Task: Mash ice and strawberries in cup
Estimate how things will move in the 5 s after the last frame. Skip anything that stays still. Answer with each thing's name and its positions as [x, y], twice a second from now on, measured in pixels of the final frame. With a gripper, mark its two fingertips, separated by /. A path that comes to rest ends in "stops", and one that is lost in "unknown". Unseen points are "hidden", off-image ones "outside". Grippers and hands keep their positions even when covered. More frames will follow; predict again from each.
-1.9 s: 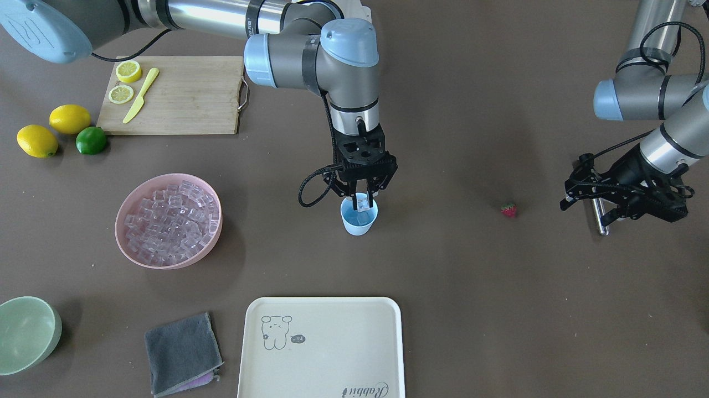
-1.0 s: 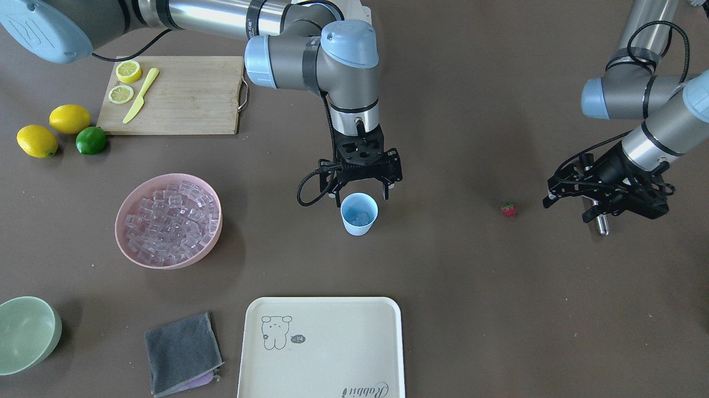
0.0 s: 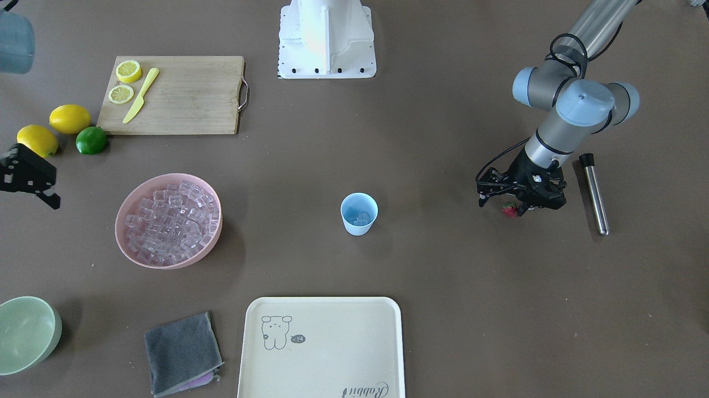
red strawberry: [508, 210] [508, 210] [508, 210] [503, 210] [478, 208] [453, 207] [422, 200] [390, 192] [365, 188] [361, 198] [358, 207]
robot's left gripper: [517, 213]/[482, 205] [521, 213]/[486, 205] [521, 215]/[494, 209] [516, 215]/[499, 211] [516, 217]/[503, 214] [466, 217]/[452, 213] [407, 201]/[392, 195] [374, 190]/[359, 185] [371, 196]/[356, 191] [369, 204]/[355, 199] [365, 212]/[351, 208]
robot's right gripper: [58, 205]/outside [3, 200]/outside outside outside outside outside outside outside outside outside outside

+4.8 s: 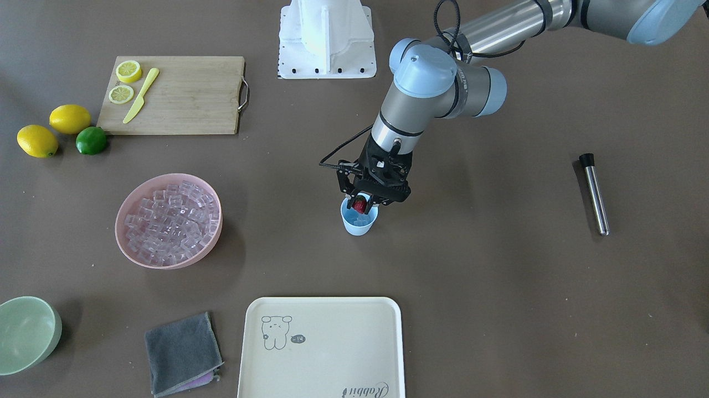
robot's left gripper: [365, 211]/[351, 207] [368, 213]/[347, 206] [414, 222]/[373, 211] [540, 237]/[499, 232] [631, 231]/[592, 230] [643, 222]/[606, 222] [634, 220]/[598, 221] [621, 217]/[585, 217] [616, 215]/[583, 215] [608, 213]/[578, 212] [603, 213]/[580, 212]

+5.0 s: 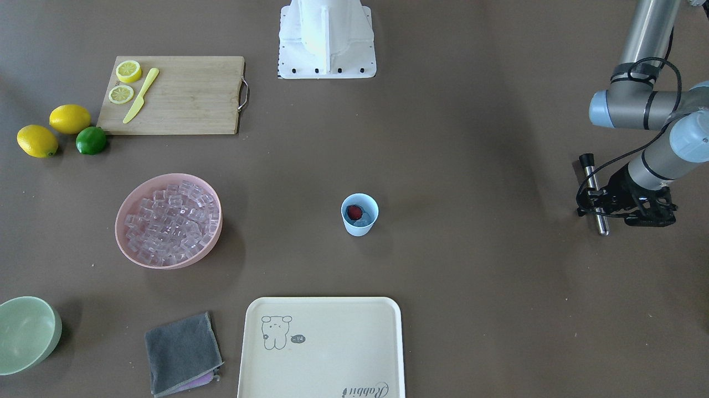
steel muddler with black tip: [595, 195] [588, 199] [580, 204] [573, 209] [530, 238] [487, 230] [444, 215] [401, 201] [395, 200] [397, 203] [390, 208]
robot's left gripper: [603, 213]/[579, 212] [598, 213]/[582, 212] [592, 213]/[581, 212] [579, 230]/[568, 229] [542, 263]/[529, 262] [480, 248]/[465, 246] [425, 231]/[409, 227] [416, 221]/[400, 216] [394, 205]/[379, 201] [414, 216]/[399, 213] [408, 225]/[393, 223]

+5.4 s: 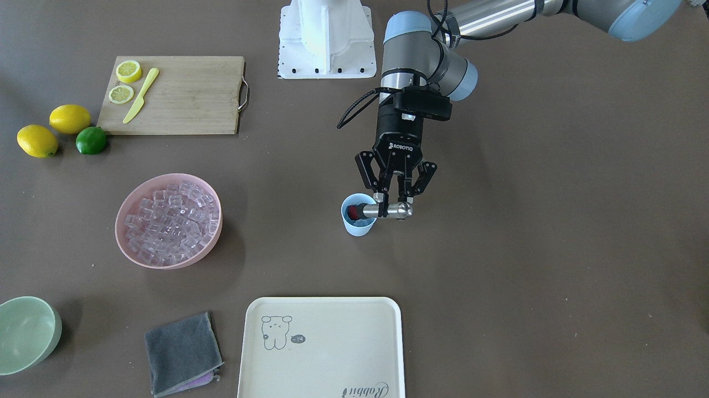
robot's left gripper: [400, 222]/[385, 220] [390, 213]/[375, 212] [392, 216]/[378, 215] [392, 220]/[378, 219] [388, 221]/[373, 220] [388, 222]/[373, 221] [391, 228]/[375, 227] [387, 223]/[372, 222] stops

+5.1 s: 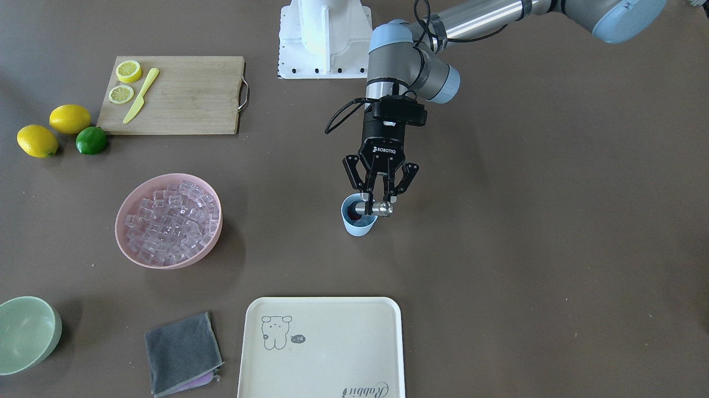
steel muddler with black tip: [371, 209] [411, 220] [451, 231] [507, 225] [566, 213] [607, 205] stops
robot's left gripper: [384, 219]/[370, 217] [390, 219]/[375, 216] [451, 248]/[436, 245] [577, 243]/[566, 242] [633, 226]/[622, 226] [612, 224]/[602, 223] [613, 224]/[601, 222] [651, 225]/[614, 221] [697, 219]/[653, 217] outside outside

